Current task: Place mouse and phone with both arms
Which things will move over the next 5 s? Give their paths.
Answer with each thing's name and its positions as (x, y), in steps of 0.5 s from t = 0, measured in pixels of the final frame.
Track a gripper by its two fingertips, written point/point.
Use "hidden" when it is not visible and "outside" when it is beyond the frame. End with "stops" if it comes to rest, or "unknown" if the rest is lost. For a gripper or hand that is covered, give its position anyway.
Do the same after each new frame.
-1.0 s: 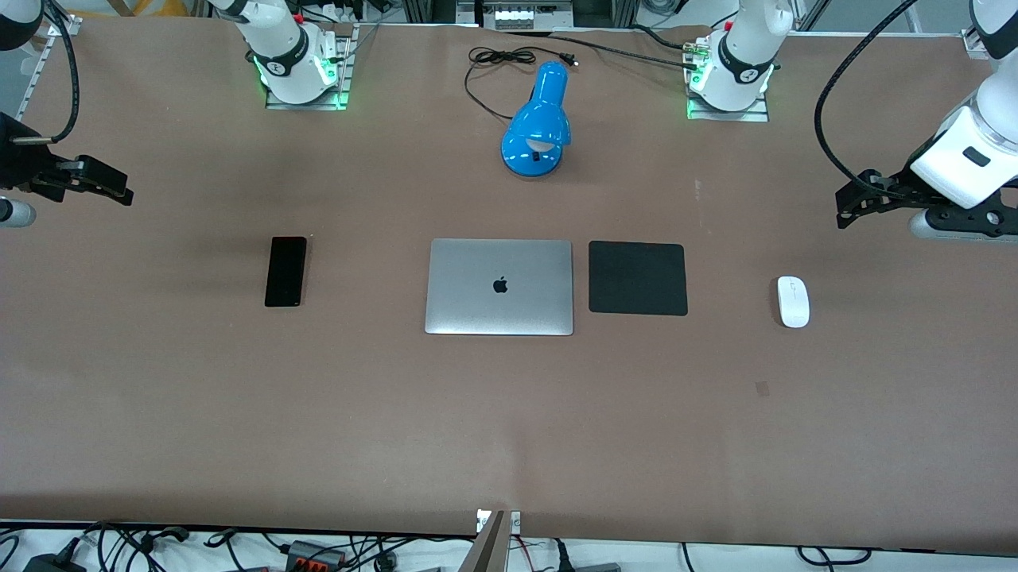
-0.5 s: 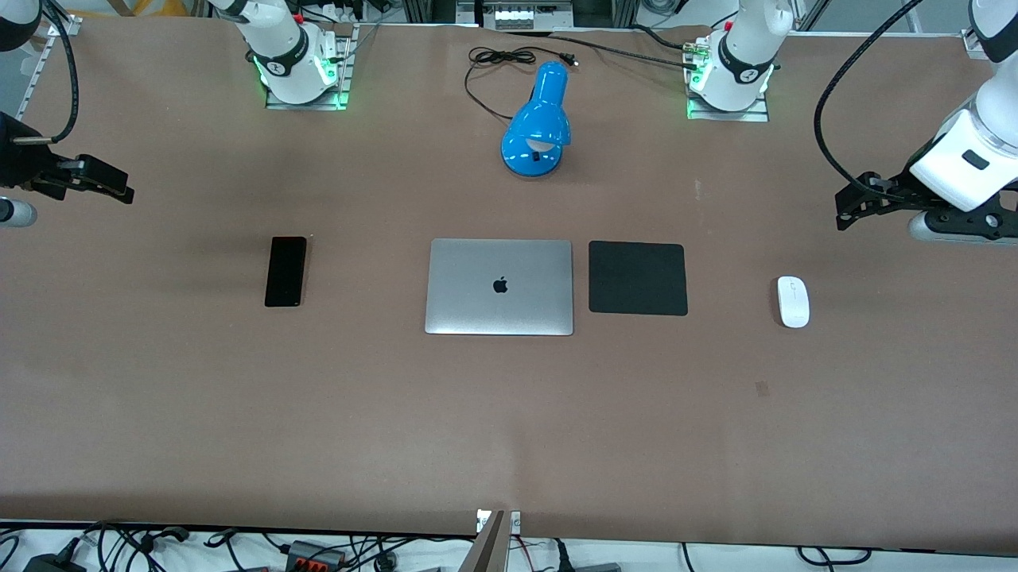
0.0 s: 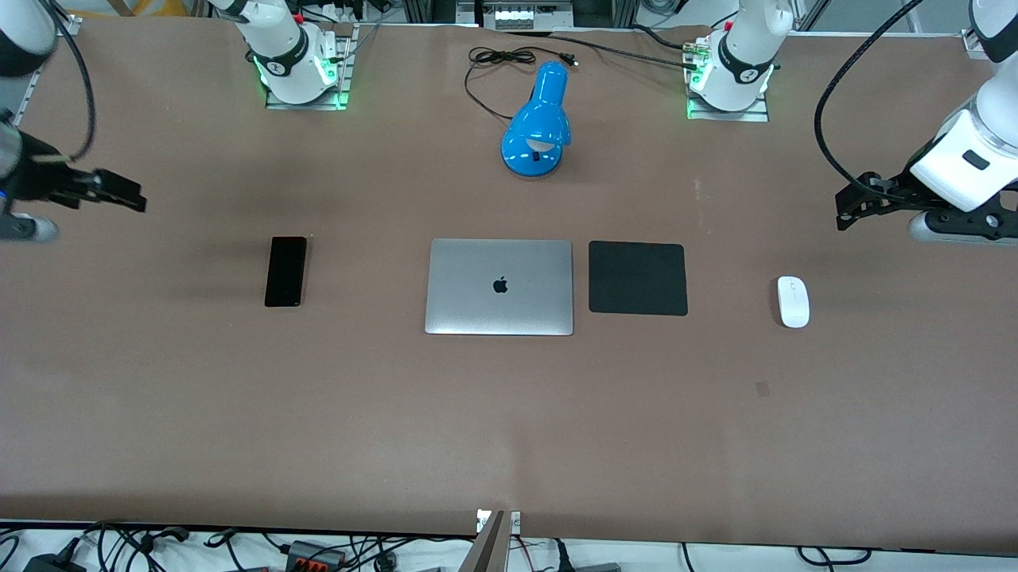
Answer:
black smartphone: (286, 272) (286, 272) (286, 272) (286, 272) (286, 272) (286, 272) (286, 272) (298, 276) (339, 287) (375, 290) (384, 290)
white computer mouse: (792, 300) (792, 300) (792, 300) (792, 300) (792, 300) (792, 300) (791, 301) (791, 301) (755, 296) (686, 288) (651, 281)
robot's left gripper: (841, 225)/(908, 229) (838, 227)/(904, 231) (831, 249)/(891, 251) (808, 287)/(859, 286) (787, 316)/(829, 316) (774, 305)/(815, 306) (771, 299)/(800, 300) (776, 298)/(802, 300) (749, 295)/(778, 298) (645, 279)/(674, 280) (629, 279)/(656, 277)
robot's right gripper: (80, 203)/(140, 205) (184, 273)/(230, 274) (232, 284)/(272, 285) (251, 272)/(290, 274) (261, 269)/(299, 272) (264, 267)/(301, 270) (266, 268)/(303, 271) (275, 273)/(306, 275) (328, 287)/(358, 287) (367, 289)/(397, 290) (373, 288)/(403, 288)

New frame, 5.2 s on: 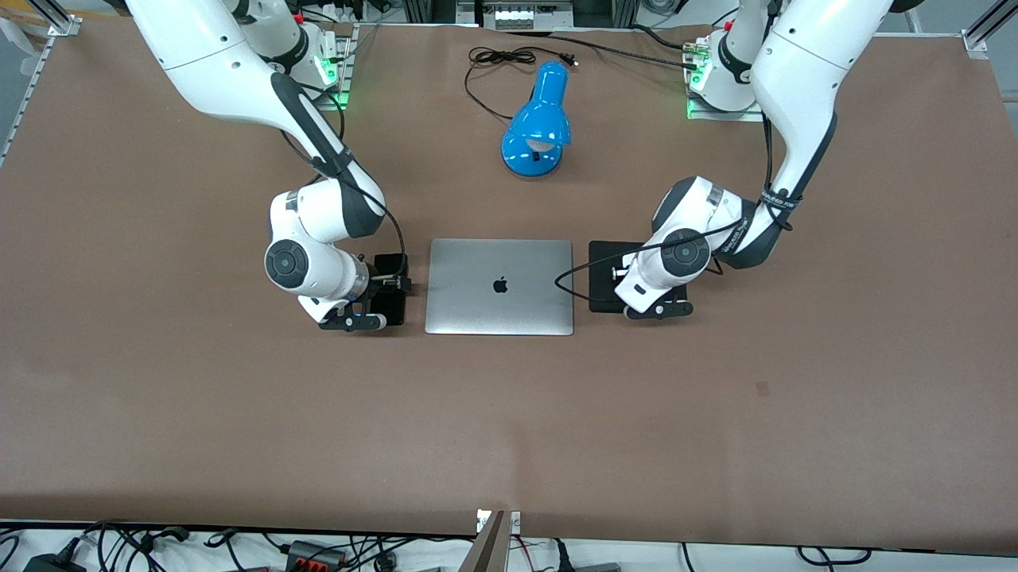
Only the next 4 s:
robot's left gripper: (623, 277)/(649, 275) (624, 277)/(652, 275) (643, 292)/(686, 285) (754, 317)/(805, 319) (803, 250)/(858, 264) (846, 210)/(911, 218) stops
robot's right gripper: (373, 288)/(403, 288) (365, 291)/(400, 290) (320, 300)/(359, 301) (204, 252)/(250, 255) (149, 212)/(203, 217) (138, 195)/(189, 203) (77, 196)/(136, 207) (89, 207)/(145, 217) (91, 207)/(147, 217)

